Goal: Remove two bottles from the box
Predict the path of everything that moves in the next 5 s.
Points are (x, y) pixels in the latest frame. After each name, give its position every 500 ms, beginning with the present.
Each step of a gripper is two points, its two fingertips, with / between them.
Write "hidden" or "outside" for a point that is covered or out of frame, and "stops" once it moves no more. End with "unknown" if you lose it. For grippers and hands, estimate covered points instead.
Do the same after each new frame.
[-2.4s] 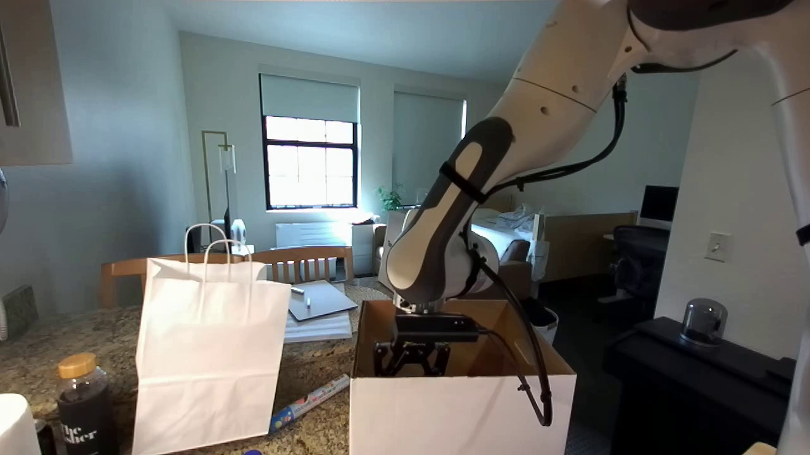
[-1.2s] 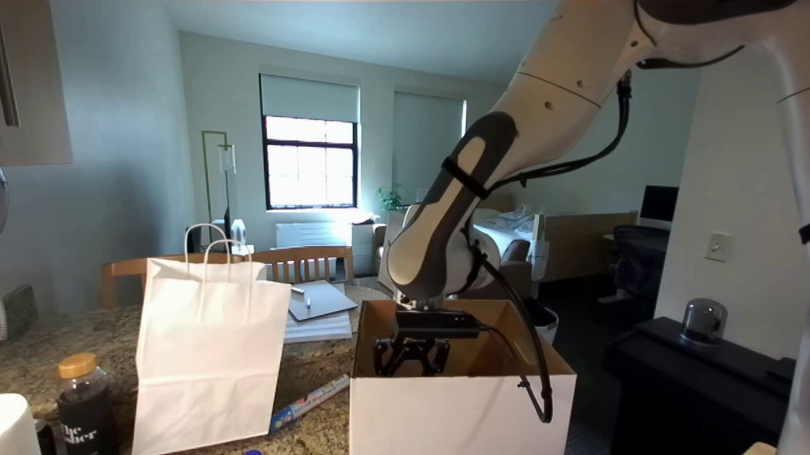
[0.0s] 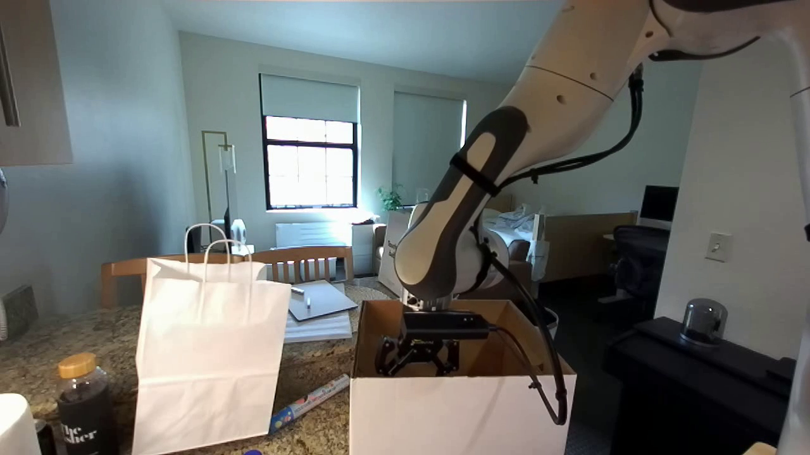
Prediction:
clear water bottle with blue cap: hidden hidden hidden hidden (438, 402) (458, 380) (464, 336) (445, 277) (416, 283) (387, 294) (370, 301)
gripper: (436, 392)/(391, 394) (434, 391)/(396, 393) (423, 394)/(406, 395) (423, 394)/(406, 395) (440, 384)/(423, 386) (472, 357)/(455, 358) (484, 307)/(467, 308) (467, 242)/(451, 244) (426, 226)/(410, 232) (396, 249)/(382, 258) (383, 248)/(371, 259)

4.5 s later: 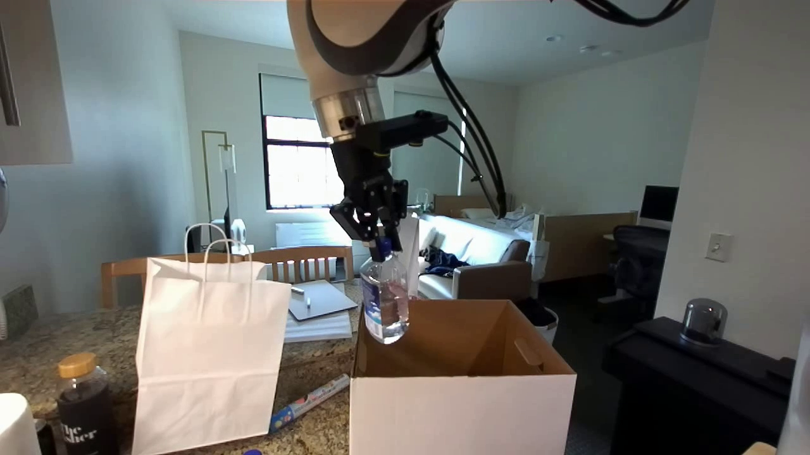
clear water bottle with blue cap: (385, 294) (367, 304) (333, 359) (328, 426) (330, 447) (330, 451) (321, 451) (315, 451) (317, 451) stops
gripper: (395, 250)/(381, 259) (382, 248)/(370, 259) (359, 298)/(345, 309) (350, 377)/(335, 393) (340, 421)/(324, 438) (347, 442)/outside (332, 453)/outside outside (328, 453)/outside (340, 444)/outside (347, 430)/outside

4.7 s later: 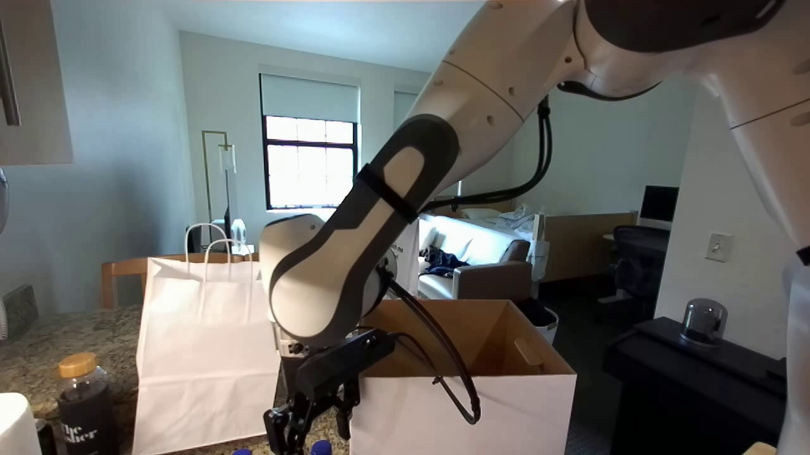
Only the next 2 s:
gripper: (343, 438)/outside (350, 423)/outside (387, 328)/(340, 354) (461, 248)/(419, 256) (510, 231)/(476, 234)

